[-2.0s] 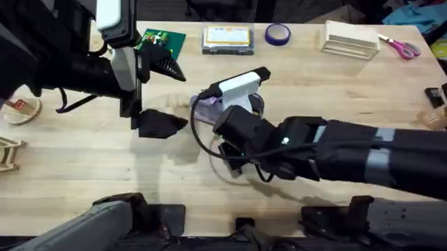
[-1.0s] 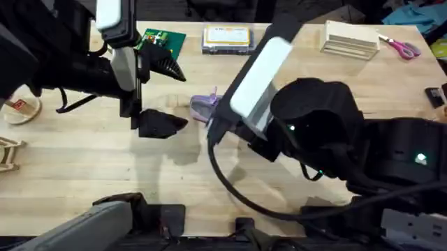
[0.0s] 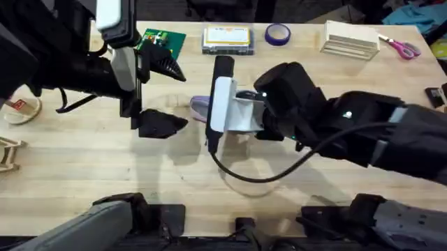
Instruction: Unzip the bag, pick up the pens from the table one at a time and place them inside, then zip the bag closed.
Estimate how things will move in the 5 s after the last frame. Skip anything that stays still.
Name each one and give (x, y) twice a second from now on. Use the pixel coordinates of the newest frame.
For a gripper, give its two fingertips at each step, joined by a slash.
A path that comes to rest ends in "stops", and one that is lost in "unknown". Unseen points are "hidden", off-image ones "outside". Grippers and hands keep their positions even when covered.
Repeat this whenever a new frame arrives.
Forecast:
robot's left gripper: (186, 79)/(190, 118) (186, 79)/(190, 118) (186, 79)/(190, 118) (186, 79)/(190, 118) (186, 79)/(190, 118) (186, 79)/(190, 118) (185, 76)/(189, 114) (180, 80)/(183, 111) stops
robot's right gripper: (253, 110)/(253, 110) (235, 104)/(235, 104) (229, 108)/(229, 108) (224, 120)/(229, 85) (227, 102)/(243, 67) (230, 82)/(264, 56) (231, 83)/(266, 72) (232, 95)/(266, 87) (215, 97)/(248, 90) (202, 86)/(236, 81) (202, 89)/(235, 84)

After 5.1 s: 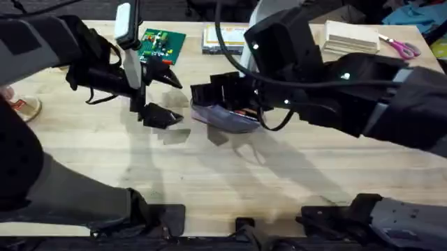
robot's right gripper: (202, 90)/(235, 86) (200, 95)/(232, 90) (195, 95)/(226, 91) (194, 93)/(225, 90) (193, 102)/(218, 99) (200, 100)/(212, 99) (205, 100)/(207, 100) (206, 100)/(207, 100) (205, 92)/(205, 92) (205, 89)/(205, 89) (208, 89)/(208, 89)

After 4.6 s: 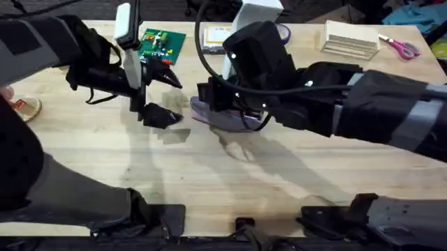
robot's left gripper: (182, 86)/(185, 113) (183, 84)/(186, 112) (196, 83)/(197, 112) (201, 93)/(202, 107) (202, 100)/(202, 100) (202, 100)/(202, 100) (202, 100)/(202, 100) (202, 100)/(202, 100) (202, 87)/(202, 114) (195, 86)/(196, 112) (172, 75)/(173, 103)
robot's right gripper: (205, 89)/(205, 89) (209, 89)/(209, 89) (210, 88)/(210, 88) (210, 88)/(210, 88) (222, 86)/(222, 86) (267, 78)/(267, 78) (279, 68)/(289, 68) (262, 68)/(295, 65) (261, 68)/(294, 65) (261, 65)/(293, 69) (252, 71)/(282, 77)

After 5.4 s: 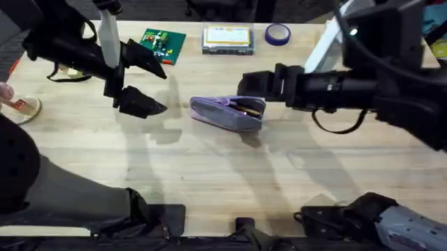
robot's right gripper: (241, 88)/(267, 95) (225, 100)/(250, 106) (215, 96)/(240, 103) (207, 97)/(232, 103) (196, 90)/(220, 96) (194, 92)/(218, 98) (198, 83)/(222, 90) (198, 78)/(221, 85) (215, 91)/(241, 98) (220, 92)/(246, 99) (216, 93)/(241, 105)

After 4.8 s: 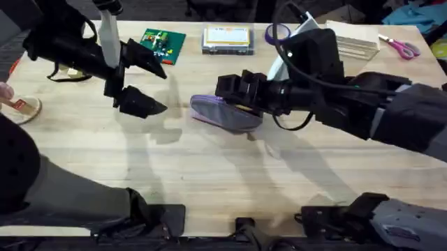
robot's right gripper: (220, 91)/(245, 101) (214, 92)/(239, 106) (207, 87)/(230, 101) (200, 86)/(223, 100) (193, 78)/(214, 94) (192, 82)/(214, 94) (194, 82)/(215, 94) (193, 83)/(214, 94) (193, 85)/(213, 95) (196, 91)/(217, 99) (203, 96)/(224, 101)

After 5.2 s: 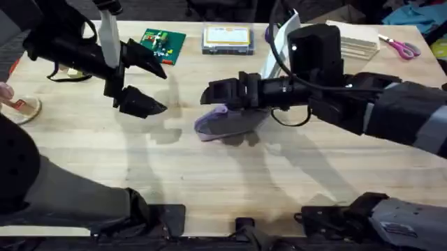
robot's right gripper: (203, 97)/(224, 102) (207, 95)/(227, 97) (208, 104)/(229, 102) (221, 119)/(245, 100) (221, 133)/(229, 88) (222, 131)/(225, 83) (217, 134)/(218, 90) (219, 137)/(213, 98) (217, 129)/(214, 92) (215, 123)/(215, 100) (218, 123)/(217, 108)

